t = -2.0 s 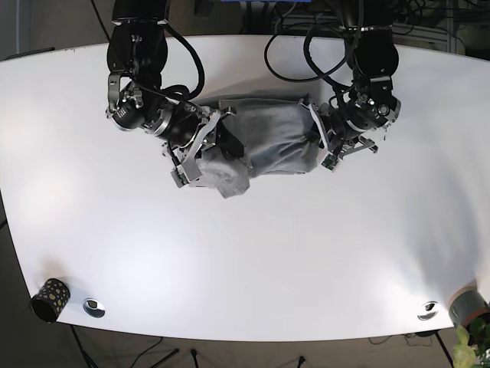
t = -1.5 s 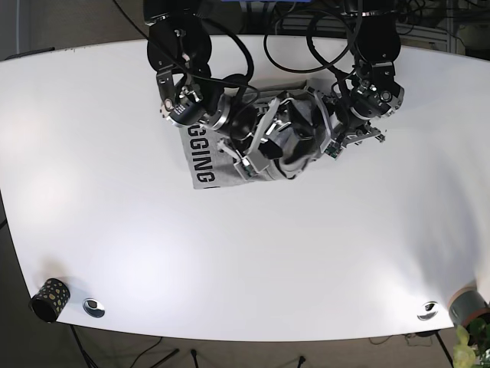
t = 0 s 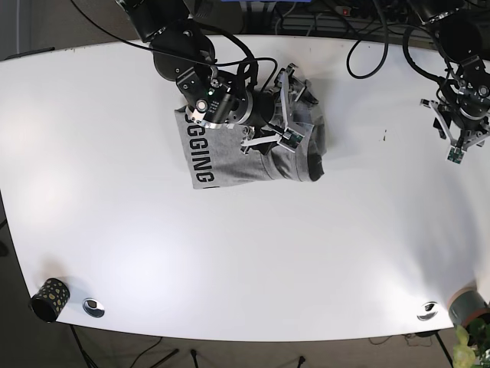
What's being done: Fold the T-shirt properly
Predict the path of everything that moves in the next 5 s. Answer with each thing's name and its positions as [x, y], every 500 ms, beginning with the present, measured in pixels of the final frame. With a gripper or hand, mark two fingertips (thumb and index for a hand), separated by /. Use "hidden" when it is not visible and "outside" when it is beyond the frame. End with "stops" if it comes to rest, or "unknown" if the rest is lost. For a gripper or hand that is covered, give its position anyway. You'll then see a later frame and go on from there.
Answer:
grey T-shirt with black lettering: [253, 140] [254, 138] [256, 135] [262, 133] [267, 133] [270, 144] [272, 156] [287, 173] [301, 182] [306, 182] [329, 181]
robot's left gripper: [460, 145]/[445, 139] [457, 144]/[443, 138] [452, 140]/[438, 134] [419, 177]/[403, 170] [316, 194]/[301, 183] [306, 136]/[293, 124] [318, 154]/[306, 143] [339, 226]/[327, 215] [364, 263]/[351, 251] [381, 219]/[367, 209] [382, 223]/[365, 216]
robot's right gripper: [310, 107]/[290, 136] [305, 124]/[303, 127] [312, 102]/[310, 105] [317, 85]/[304, 104] [249, 164]/[229, 180] [220, 176]/[216, 179] [216, 172]/[212, 174] [228, 153]/[224, 155] [268, 147]/[264, 150] [225, 181]/[221, 183] [285, 135]/[282, 139]

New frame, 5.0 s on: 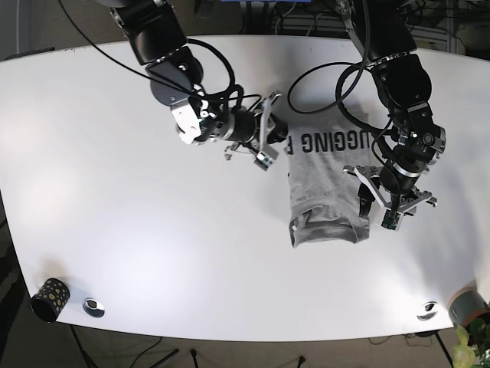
grey T-shirt with black lettering: [329, 181] [338, 181] [355, 182] [417, 173] [476, 154] [485, 143] hidden [485, 143] stops
robot's left gripper: [382, 223]/[365, 216] [360, 220]/[327, 209] [363, 192]/[334, 183] [454, 174]/[427, 168] outside/[481, 148] outside [461, 216]/[430, 206] [366, 192]/[332, 182] [365, 123]/[328, 114] [368, 51]/[340, 46] outside
robot's right gripper: [285, 135]/[282, 139] [288, 134]/[285, 137] [257, 151]/[254, 153] [255, 161]/[251, 164] [259, 165]/[255, 168] [255, 164]/[251, 167] [214, 180]/[210, 183] [172, 164]/[167, 166] [155, 99]/[150, 101] [165, 41]/[161, 42] outside

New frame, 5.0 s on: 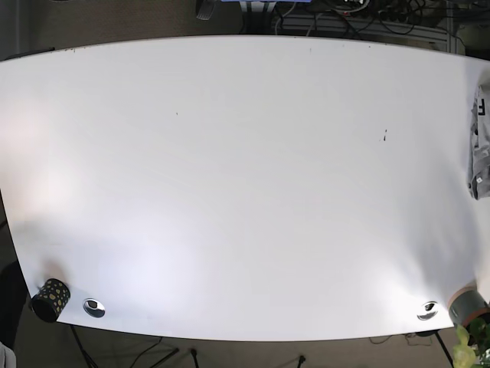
beige T-shirt: hidden [157, 249] [229, 187] [247, 172] [247, 172] [247, 172] [247, 172] [247, 172] [247, 172] [245, 173] [242, 176]
human hand: outside outside outside outside [23, 340]/[29, 334] outside outside outside [419, 322]/[420, 308] [438, 285]/[439, 269] [471, 224]/[470, 203]
robot's left gripper: outside outside [350, 1]/outside [373, 37]/[355, 34] [379, 92]/[360, 90] [384, 113]/[352, 109] [385, 119]/[353, 115] [384, 124]/[352, 121] [384, 124]/[352, 120] [389, 122]/[357, 119] [387, 113]/[356, 110]
robot's right gripper: outside outside outside outside [138, 38]/[134, 39] [144, 115]/[137, 116] [144, 191]/[124, 195] [155, 215]/[138, 218] [172, 223]/[157, 222] [192, 208]/[178, 208] [187, 214]/[186, 214]

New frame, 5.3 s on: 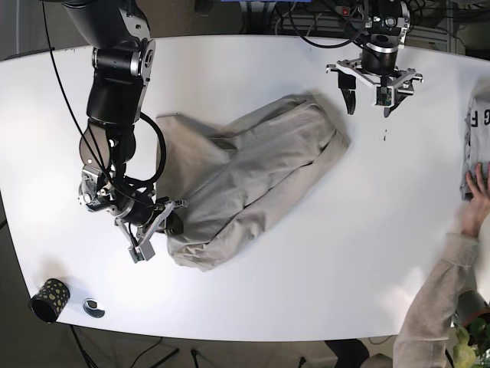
grey T-shirt with black lettering: [482, 146] [408, 254] [351, 360] hidden hidden hidden hidden hidden hidden hidden hidden
beige T-shirt: [240, 177] [220, 209] [202, 256] [194, 257] [193, 257] [195, 257] [194, 258] [218, 266] [256, 328] [248, 301] [257, 261]
human hand: [488, 188]/[488, 164] [428, 281]/[432, 258] outside outside outside outside outside outside outside outside outside
robot's left gripper: [385, 110]/[354, 106] [343, 111]/[312, 104] [302, 138]/[271, 130] [271, 178]/[243, 168] [262, 216]/[236, 212] [246, 220]/[229, 217] [241, 223]/[240, 222] [303, 258]/[302, 258] [367, 328]/[366, 328] [370, 325]/[369, 325] [344, 210]/[343, 210]
robot's right gripper: [176, 232]/[175, 232] [183, 309]/[181, 310] outside outside outside outside outside outside outside outside [111, 261]/[110, 261]

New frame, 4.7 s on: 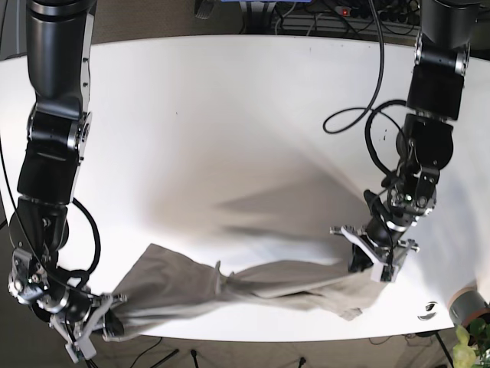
beige T-shirt: [245, 290] [265, 241] [285, 192] [289, 167] [282, 145] [282, 146] stops
robot's left gripper: [357, 272]/[356, 272] [339, 181]/[339, 181] [355, 141]/[355, 141] [374, 117]/[373, 117] [385, 101]/[384, 101] [385, 103]/[384, 103] [385, 105]/[384, 105] [383, 120]/[383, 120] [394, 138]/[373, 134] [397, 156]/[376, 151] [394, 198]/[371, 190]
robot's right gripper: [117, 333]/[116, 334] [111, 229]/[110, 229] [102, 184]/[101, 184] [101, 141]/[101, 141] [89, 164]/[88, 164] [98, 193]/[95, 193] [97, 225]/[66, 222] [112, 173]/[83, 174] [119, 179]/[93, 175] [119, 192]/[104, 187] [120, 187]/[119, 187]

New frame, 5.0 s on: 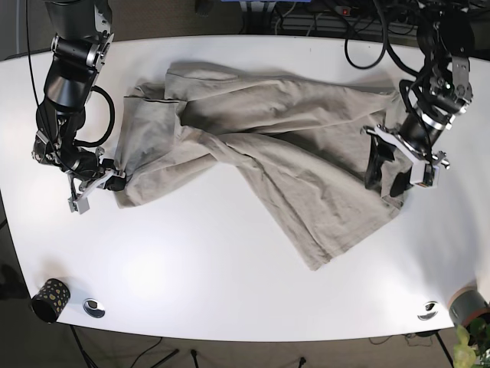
beige T-shirt: [282, 149] [282, 149] [282, 149] [282, 148] [281, 148] [281, 146] [279, 144] [268, 163] [260, 233] [256, 326] [245, 303]
robot's left gripper: [394, 198]/[371, 190] [394, 260]/[374, 259] [378, 259]/[359, 256] [377, 247]/[347, 238] [356, 240]/[328, 229] [334, 229]/[333, 229] [348, 225]/[347, 225] [364, 259]/[364, 258] [403, 315]/[402, 315] outside [435, 334]/[434, 333]
robot's right gripper: [120, 187]/[119, 187] [117, 191]/[116, 191] [118, 191]/[117, 191] [118, 191]/[117, 191] [120, 194]/[119, 194] [120, 194]/[119, 194] [117, 188]/[116, 188] [103, 231]/[102, 231] [89, 306]/[88, 306] outside [55, 317]/[53, 318]

